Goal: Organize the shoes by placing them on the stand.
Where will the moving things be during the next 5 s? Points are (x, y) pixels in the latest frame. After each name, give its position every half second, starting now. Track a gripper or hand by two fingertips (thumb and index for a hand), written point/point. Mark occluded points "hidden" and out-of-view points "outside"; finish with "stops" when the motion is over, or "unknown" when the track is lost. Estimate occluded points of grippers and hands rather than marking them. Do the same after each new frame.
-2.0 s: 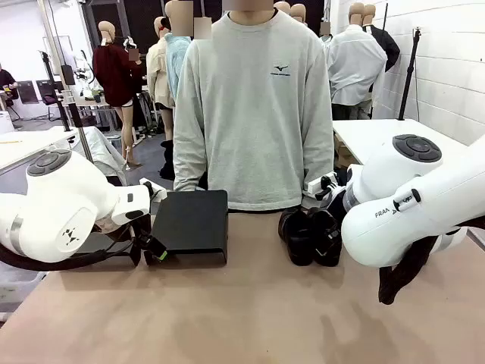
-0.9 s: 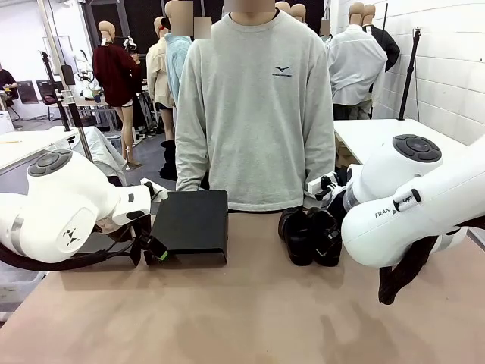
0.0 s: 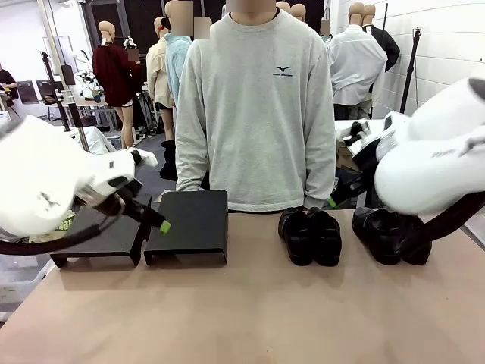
black leather shoe: (296, 236) (296, 236) (296, 236) (296, 236) (295, 234) (292, 228) (289, 223) (260, 170) (256, 155) (258, 156) (260, 160)
hand on the right: outside outside (305, 214)/(311, 221) (299, 208)/(304, 213) (290, 201)/(296, 209) (286, 194)/(294, 206) (282, 186)/(293, 204) (268, 146)/(271, 166) (269, 135)/(268, 156) (271, 136)/(270, 158) (272, 139)/(272, 161)
robot's left gripper: (165, 227)/(142, 216) (127, 204)/(105, 200) (95, 201)/(73, 199) (87, 200)/(63, 197) stops
robot's right gripper: (360, 189)/(333, 201) (409, 197)/(388, 199) (433, 203)/(413, 200) (423, 212)/(406, 209) (424, 215)/(405, 212) (425, 214)/(406, 212) (425, 214)/(406, 212) (425, 214)/(406, 212) (423, 211)/(402, 210) (400, 194)/(372, 195) (394, 213)/(365, 214)

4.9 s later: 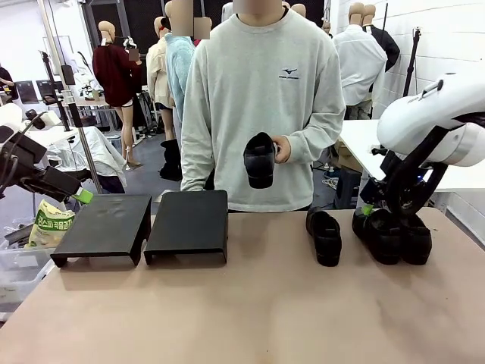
black leather shoe: (260, 160) (261, 161) (258, 158) (262, 148) (265, 148) (268, 150) (268, 151) (265, 151) (267, 149) (266, 147) (265, 145)
black leather shoe: (377, 235) (377, 235) (377, 235) (377, 235) (377, 235) (377, 235) (377, 235) (381, 229) (388, 225) (392, 231) (378, 243)
reddish wooden shoe brush: hidden hidden (233, 157) (238, 154) (241, 149) (243, 144) (243, 132) (247, 119) (258, 116) (255, 114) (258, 117)
hand on the left: outside (206, 197)/(199, 206) (244, 143)/(243, 170) (247, 144)/(248, 167) (247, 141)/(251, 161) (246, 137)/(252, 154) (247, 121)/(250, 131) (254, 104)/(255, 107) (266, 105)/(271, 105) (263, 103)/(266, 104) (267, 103)/(273, 107)
hand on the right: (272, 139)/(271, 161) (273, 140)/(273, 161) (270, 138)/(270, 159) (275, 135)/(270, 158) (279, 139)/(266, 158) (282, 146)/(260, 158) (282, 148)/(255, 157) (280, 150)/(252, 155) (282, 147)/(251, 152) stops
robot's right gripper: (395, 212)/(365, 212) (389, 220)/(361, 221) (389, 219)/(360, 221) (389, 224)/(360, 227) (387, 230)/(357, 233) (382, 234)/(364, 236) (372, 237)/(370, 237) (374, 230)/(372, 230) (384, 217)/(383, 218) (384, 226)/(382, 226) (373, 236)/(371, 236)

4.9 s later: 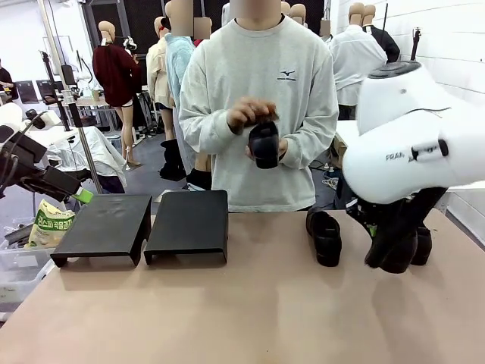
black leather shoe: (264, 144) (268, 148) (269, 148) (270, 148) (271, 148) (270, 148) (270, 147) (273, 146) (277, 146) (274, 145) (270, 144)
black leather shoe: (389, 237) (336, 269) (314, 279) (293, 288) (271, 298) stops
reddish wooden shoe brush: (258, 118) (258, 115) (253, 117) (248, 119) (243, 121) (249, 120) (254, 120) (257, 126) (258, 133) (256, 135) (253, 138)
hand on the left: (268, 103)/(274, 107) (264, 105)/(269, 106) (257, 107)/(261, 111) (250, 110)/(253, 117) (242, 112)/(246, 122) (249, 112)/(253, 121) (256, 112)/(261, 120) (260, 113)/(263, 123) (263, 115)/(264, 127) (258, 117)/(260, 133) (253, 119)/(256, 138)
hand on the right: (279, 144)/(247, 149) (283, 146)/(249, 152) (283, 145)/(250, 152) (284, 145)/(251, 152) (285, 145)/(252, 152) (286, 144)/(252, 152) (286, 143)/(252, 152) (288, 144)/(255, 151) (291, 144)/(258, 149) (287, 144)/(256, 150) (283, 143)/(254, 150)
robot's left gripper: (88, 200)/(65, 197) (88, 200)/(65, 197) (88, 200)/(65, 197) (88, 200)/(65, 197) (88, 200)/(65, 197) (88, 200)/(65, 197) (88, 200)/(65, 197) (88, 200)/(65, 197) (88, 200)/(65, 197) (88, 200)/(64, 197) (149, 237)/(118, 233)
robot's right gripper: (376, 233)/(374, 233) (326, 265)/(324, 265) (274, 279)/(273, 279) (261, 303)/(259, 303) (258, 297)/(246, 298) (267, 290)/(234, 291) (273, 285)/(234, 287) (273, 280)/(233, 281) (327, 247)/(283, 246) (437, 271)/(388, 272) (448, 273)/(398, 274)

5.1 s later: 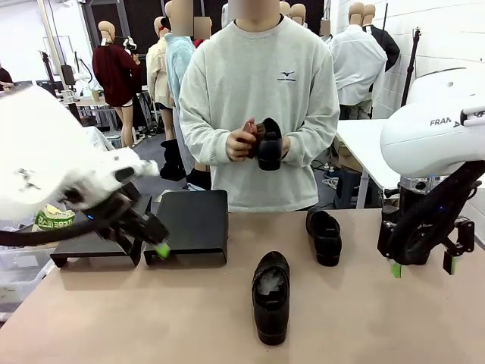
black leather shoe: (269, 144) (269, 146) (264, 146) (259, 141) (258, 143) (258, 144) (260, 143) stops
black leather shoe: (271, 298) (271, 298) (271, 298) (271, 298) (271, 298) (271, 298) (271, 298) (271, 298) (272, 297) (273, 295) (235, 276)
reddish wooden shoe brush: (252, 139) (225, 136) (243, 111) (274, 116) (270, 111) (268, 108) (270, 108) (272, 108) (270, 104) (260, 94) (242, 96)
hand on the left: (252, 120)/(255, 139) (211, 130)/(236, 149) (239, 103)/(246, 111) (274, 94)/(286, 112) (271, 97)/(280, 113) (270, 97)/(278, 113) (273, 95)/(281, 110) (275, 92)/(284, 108) (272, 88)/(281, 102) (261, 83)/(269, 92) (238, 88)/(244, 94)
hand on the right: (283, 143)/(254, 150) (284, 144)/(252, 150) (278, 146)/(249, 150) (274, 143)/(246, 147) (272, 145)/(246, 149) (271, 146)/(247, 151) (273, 144)/(248, 150) stops
robot's left gripper: (164, 253)/(132, 249) (180, 263)/(147, 264) (212, 268)/(181, 269) (246, 266)/(214, 267) (253, 278)/(217, 278) (267, 271)/(230, 269) (267, 291)/(230, 289) (265, 305)/(237, 304) (261, 310)/(251, 310) (257, 309)/(255, 309) (230, 286)/(228, 286)

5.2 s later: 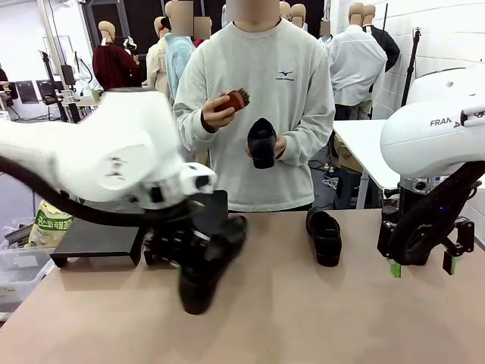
black leather shoe: (261, 143) (264, 140) (270, 130) (268, 132) (268, 132) (267, 136) (269, 136) (268, 136) (263, 136) (269, 133) (263, 133)
black leather shoe: (210, 265) (138, 210) (141, 214) (104, 192) (76, 186) (74, 186) (74, 188) (75, 194) (79, 204) (80, 216) (80, 216)
reddish wooden shoe brush: (233, 101) (252, 88) (255, 187) (254, 145) (258, 139) (245, 110) (250, 130) (262, 172) (273, 175) (238, 157) (271, 173)
hand on the left: (225, 93)/(230, 99) (243, 75)/(253, 77) (252, 178)/(255, 187) (246, 134)/(250, 145) (250, 128)/(254, 138) (239, 97)/(241, 109) (244, 121)/(250, 134) (255, 168)/(265, 181) (265, 175)/(278, 186) (228, 160)/(246, 164) (264, 178)/(278, 185)
hand on the right: (275, 143)/(246, 149) (277, 140)/(248, 146) (284, 135)/(253, 139) (282, 136)/(254, 140) (281, 137)/(254, 141) (281, 139)/(252, 143) (283, 140)/(253, 142) (281, 140)/(253, 143) (275, 141)/(253, 145) (283, 136)/(253, 141) (276, 139)/(248, 143)
robot's left gripper: (191, 275)/(190, 275) (115, 225)/(113, 225) (114, 227)/(113, 227) (67, 197)/(66, 197) (48, 200)/(47, 200) (51, 201)/(49, 201) (54, 204)/(52, 204) (58, 207)/(57, 207) (63, 217)/(62, 218) (64, 224)/(61, 224) (68, 222)/(53, 226)

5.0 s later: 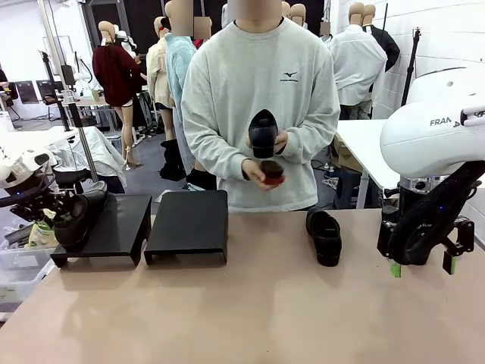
black leather shoe: (263, 133) (265, 134) (263, 137) (261, 140) (265, 148) (268, 152) (270, 156) (271, 165) (276, 195) (280, 222) (283, 231)
reddish wooden shoe brush: (271, 173) (240, 158) (257, 175) (254, 161) (192, 142) (215, 182) hidden hidden hidden hidden hidden
hand on the left: (264, 178)/(278, 185) (230, 161)/(249, 167) (246, 178)/(261, 187) (243, 165)/(263, 168) (185, 152)/(203, 147) (212, 186)/(214, 191) outside outside outside outside outside
hand on the right: (276, 139)/(248, 143) (279, 140)/(252, 144) (275, 141)/(247, 146) (274, 144)/(245, 148) (278, 146)/(250, 155) (278, 140)/(252, 161) (279, 140)/(254, 163) (280, 145)/(256, 169) (278, 173)/(276, 194) (277, 197)/(292, 216) (278, 208)/(295, 222)
robot's left gripper: (68, 222)/(53, 226) (67, 211)/(37, 215) (64, 211)/(31, 214) (65, 210)/(32, 213) (67, 201)/(34, 202) (85, 233)/(49, 237) (86, 254)/(50, 259) stops
robot's right gripper: (447, 272)/(397, 274) (447, 272)/(397, 274) (447, 272)/(397, 274) (447, 272)/(397, 274) (447, 272)/(397, 274) (446, 272)/(397, 274) (446, 272)/(397, 274) (447, 271)/(398, 273) (473, 247)/(423, 244) (469, 223)/(433, 222) (448, 215)/(414, 213)

